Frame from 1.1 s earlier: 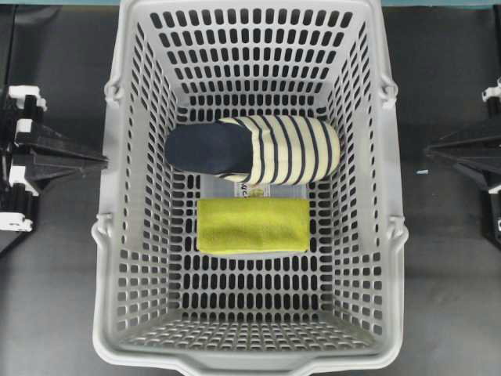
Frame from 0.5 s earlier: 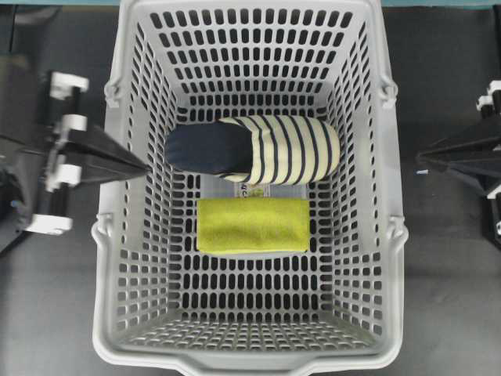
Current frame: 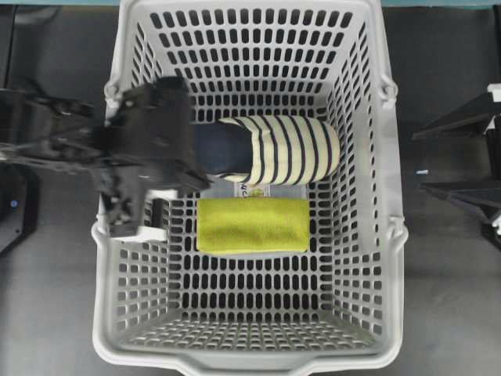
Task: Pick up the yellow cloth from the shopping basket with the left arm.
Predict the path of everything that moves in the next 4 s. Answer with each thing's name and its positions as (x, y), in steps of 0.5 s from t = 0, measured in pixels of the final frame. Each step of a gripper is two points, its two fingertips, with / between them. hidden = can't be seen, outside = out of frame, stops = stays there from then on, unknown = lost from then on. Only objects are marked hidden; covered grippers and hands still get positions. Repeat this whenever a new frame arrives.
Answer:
yellow cloth: (253, 226) (253, 226) (253, 226) (251, 227) (244, 214) (238, 200) (238, 199) stops
robot's left gripper: (229, 177)/(228, 189) (279, 190)/(273, 249) (273, 207)/(267, 259) (266, 226)/(265, 239) (271, 201)/(269, 218) (264, 188)/(261, 206) (265, 186)/(263, 204) stops

